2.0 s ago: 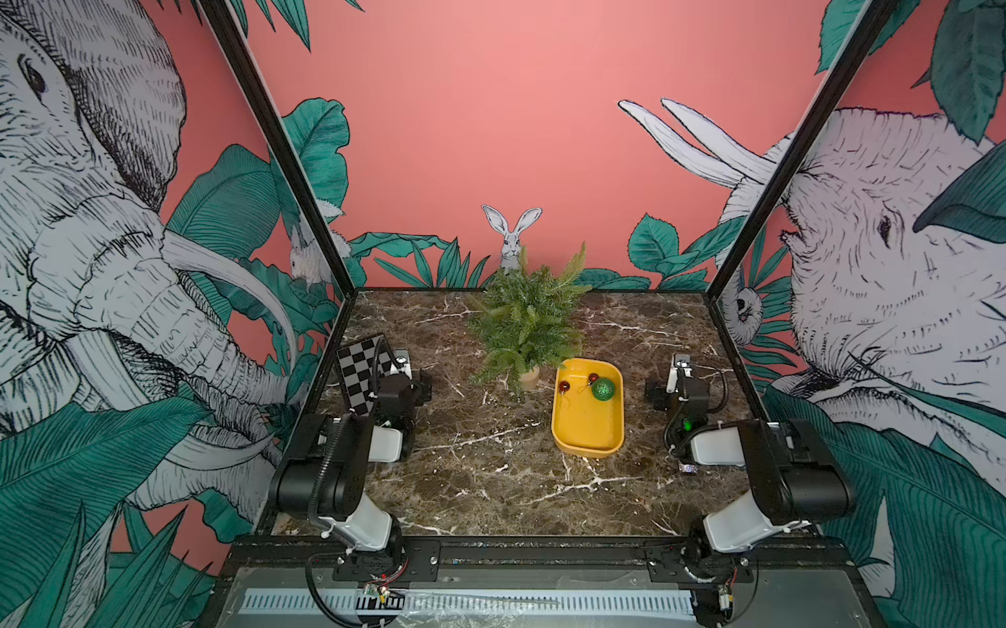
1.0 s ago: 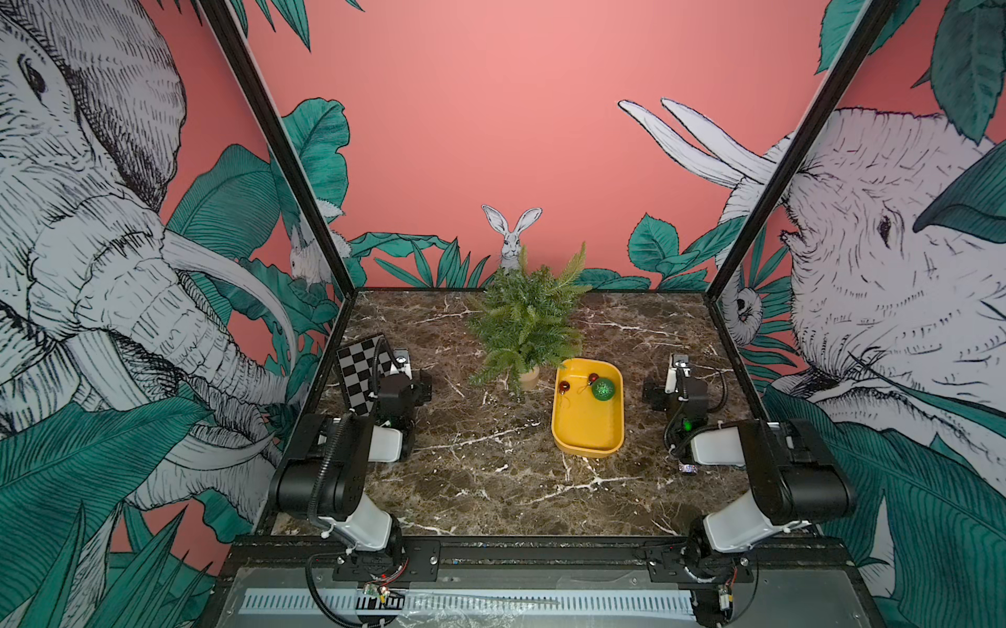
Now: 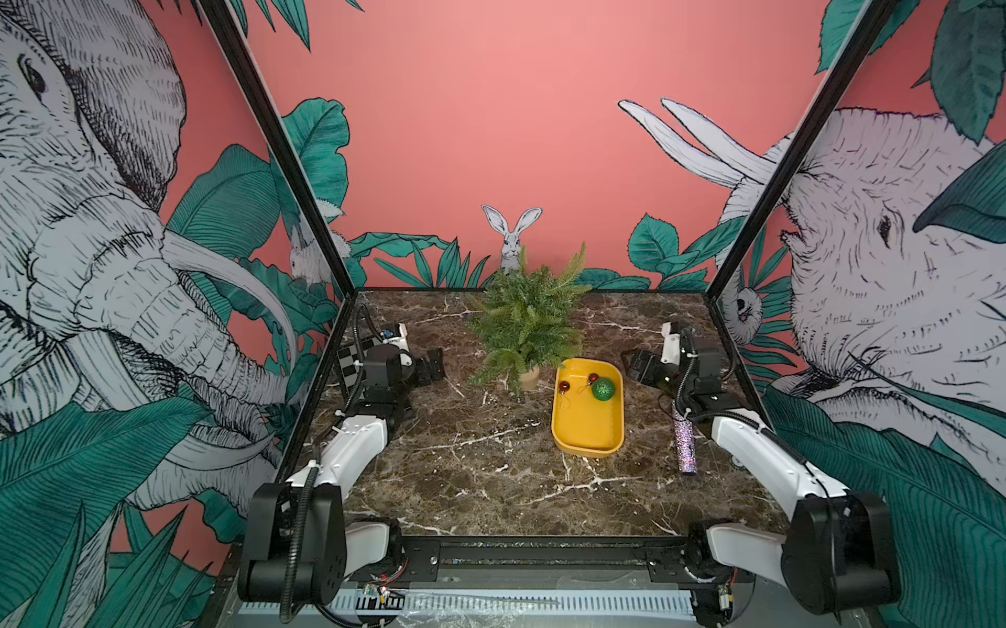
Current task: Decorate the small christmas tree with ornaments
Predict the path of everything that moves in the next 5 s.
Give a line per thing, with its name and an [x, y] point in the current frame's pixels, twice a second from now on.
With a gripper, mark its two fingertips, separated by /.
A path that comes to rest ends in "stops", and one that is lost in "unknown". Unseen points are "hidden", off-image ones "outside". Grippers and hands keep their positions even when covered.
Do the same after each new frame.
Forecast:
green glitter ball ornament: [604, 388] [604, 388] hidden hidden hidden hidden [605, 371] [603, 372] [599, 364] [578, 339] [566, 339]
robot's left gripper: [405, 356]/[439, 348] [445, 394]/[465, 385] [461, 400]/[483, 393] [465, 401]/[486, 394] [467, 398]/[487, 391] [468, 397]/[488, 390] [470, 374]/[490, 370] [492, 349]/[511, 353] [517, 346]/[530, 353] [523, 333]/[535, 342] [536, 335]/[541, 341]
robot's right gripper: [623, 355]/[649, 361] [593, 380]/[614, 380] [590, 388]/[614, 388] [586, 390]/[612, 390] [588, 380]/[611, 381] [589, 380]/[608, 380] [594, 368]/[614, 367] [594, 374]/[610, 371] [591, 365]/[603, 360] [567, 341]/[576, 336] [556, 343]/[564, 338]

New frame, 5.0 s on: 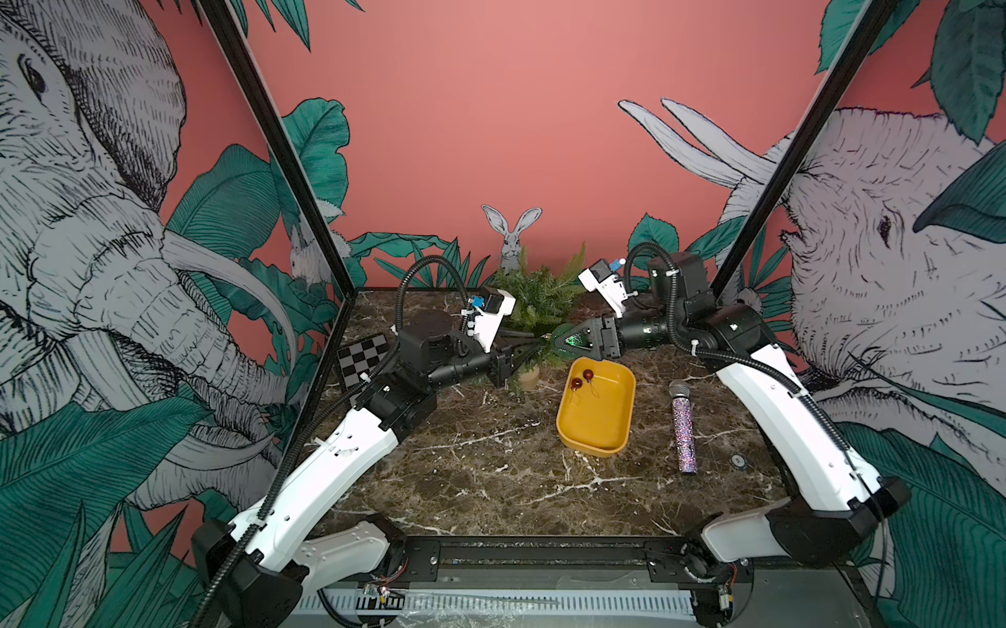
green glitter ball ornament: [566, 339] [563, 336] [560, 324] [554, 313] [552, 305] [553, 311] [555, 311] [554, 308] [555, 312] [560, 318] [558, 323]
robot's left gripper: [535, 335]/[541, 341] [542, 337]/[542, 337] [532, 332]/[532, 332] [527, 318]/[527, 318] [525, 313]/[525, 313] [528, 314]/[528, 314] [529, 311]/[529, 311] [525, 306]/[525, 306] stops
robot's right gripper: [557, 343]/[565, 337] [555, 340]/[563, 335] [551, 326]/[560, 321] [545, 314]/[555, 310] [542, 307]/[553, 304] [542, 312]/[553, 310] [543, 311]/[554, 309] [542, 308]/[553, 306] [544, 310]/[555, 309] [547, 317]/[559, 316] [546, 323]/[557, 322]

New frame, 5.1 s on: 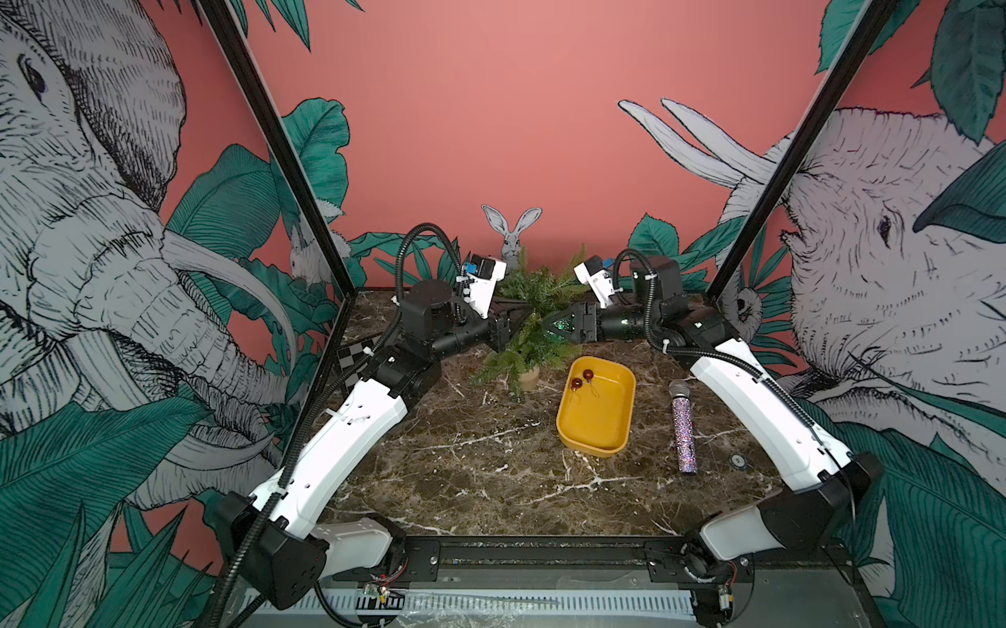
green glitter ball ornament: [556, 325] [558, 330] [554, 336] [545, 338] stops
robot's left gripper: [528, 303]/[534, 306] [534, 303]/[534, 303] [533, 302]/[533, 302] [525, 300]/[534, 305] [505, 313]/[522, 323] [482, 353]/[516, 365] [480, 383]/[507, 391] [510, 416]/[536, 431] [510, 415]/[537, 430] [511, 415]/[538, 429] [516, 404]/[542, 419]
robot's right gripper: [546, 325]/[557, 325] [547, 328]/[557, 327] [547, 339]/[559, 338] [557, 349]/[569, 348] [584, 355]/[595, 356] [593, 369]/[606, 372] [593, 380]/[606, 383] [588, 371]/[602, 374] [583, 370]/[596, 372] [584, 373]/[593, 374] [596, 359]/[605, 360]

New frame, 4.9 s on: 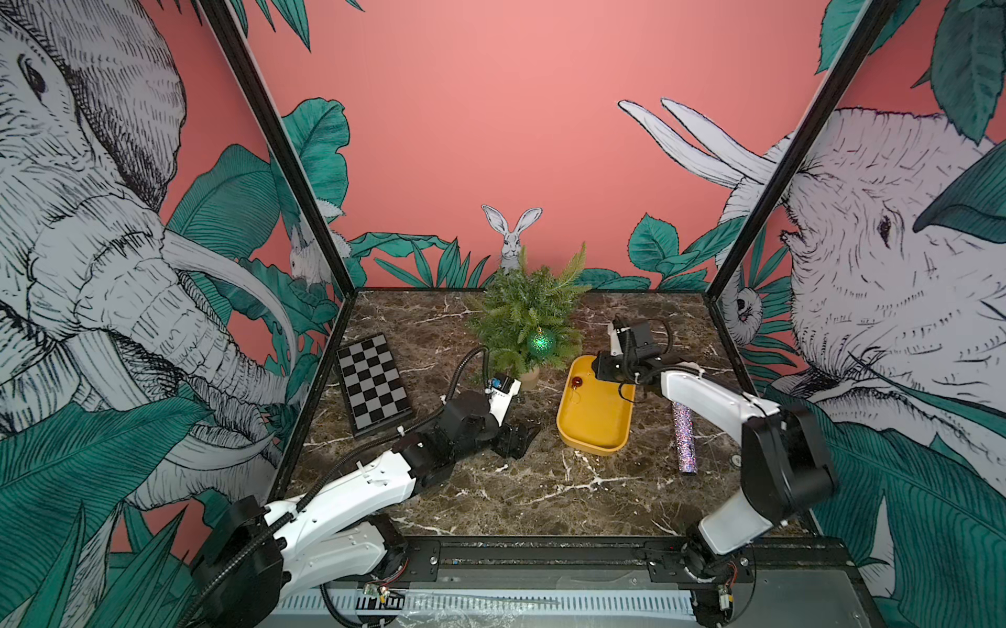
small red ball ornament: [596, 367] [607, 360] [599, 315] [599, 289] [605, 277] stops
robot's left gripper: [513, 410]/[540, 425] [525, 377]/[548, 391] [530, 327]/[549, 336] [555, 297]/[568, 304] [574, 294]/[589, 302] [591, 289]/[604, 296] [603, 291]/[603, 291] [599, 289]/[599, 289] stops
robot's right gripper: [593, 366]/[601, 367] [604, 356]/[613, 357] [598, 305]/[606, 305] [586, 286]/[594, 287] [598, 266]/[604, 268] stops

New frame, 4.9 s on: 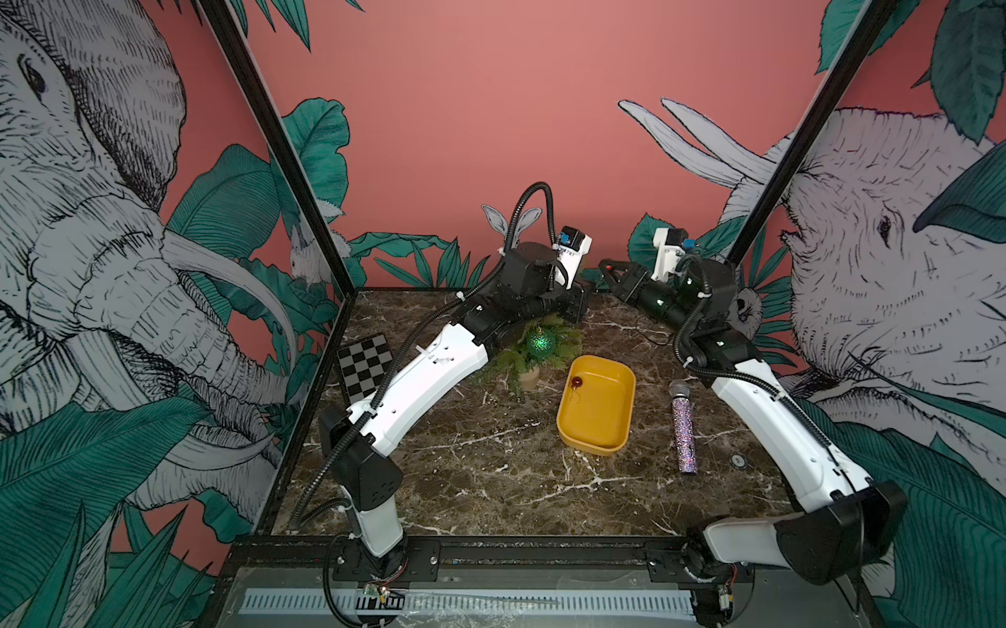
small red ball ornament: [610, 273] [605, 272] [604, 275] [604, 281] [608, 280] [605, 281] [602, 282] [603, 287] [606, 292] [611, 292] [590, 315]
robot's right gripper: [602, 263]/[608, 266] [598, 263]/[603, 266] [597, 267]/[602, 270] [596, 274]/[601, 277] [602, 271]/[607, 274] [599, 273]/[604, 275] [595, 274]/[601, 277] [596, 282]/[602, 285] [599, 283]/[604, 286] [608, 280]/[612, 285] [607, 283]/[612, 290]

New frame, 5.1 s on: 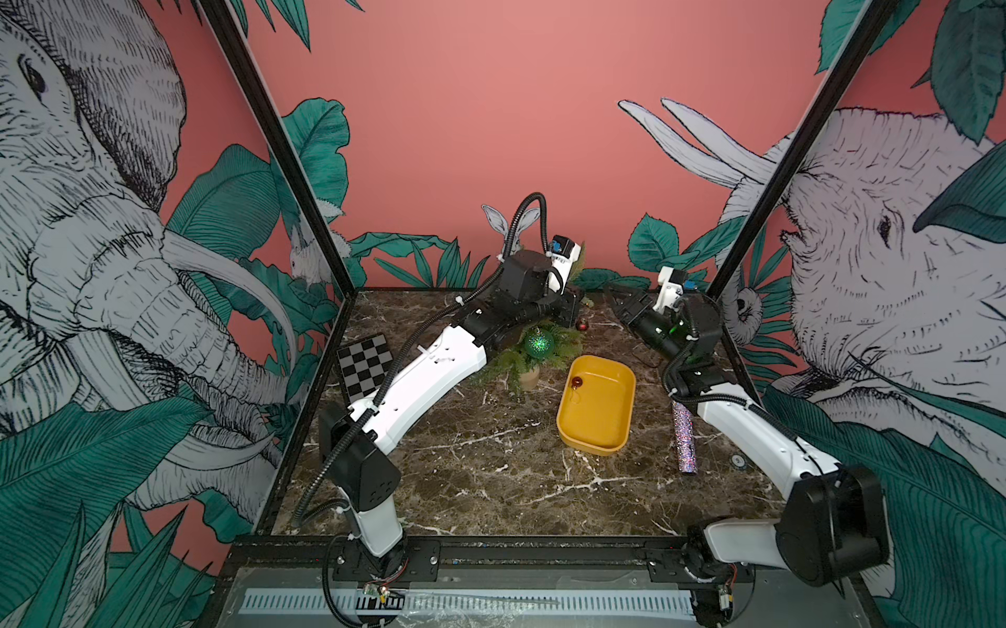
small red ball ornament: [577, 383] [577, 383] [577, 383] [577, 383] [577, 383] [577, 383] [578, 381] [592, 375] [604, 347] [594, 313] [551, 286]
robot's left gripper: [580, 288]/[585, 290] [580, 286]/[589, 289] [570, 296]/[586, 303] [533, 341]/[550, 350] [495, 372]/[523, 383] [492, 373]/[529, 384] [489, 371]/[523, 378] [490, 367]/[520, 372] [499, 351]/[522, 358] [475, 334]/[491, 337] [486, 312]/[498, 317]
robot's right gripper: [606, 285]/[611, 294] [618, 294]/[625, 303] [616, 340]/[627, 347] [594, 373]/[605, 379] [577, 373]/[589, 379] [573, 375]/[583, 380] [574, 379]/[581, 382] [588, 371]/[595, 374] [609, 353]/[616, 354] [587, 309]/[594, 308] [542, 280]/[549, 279]

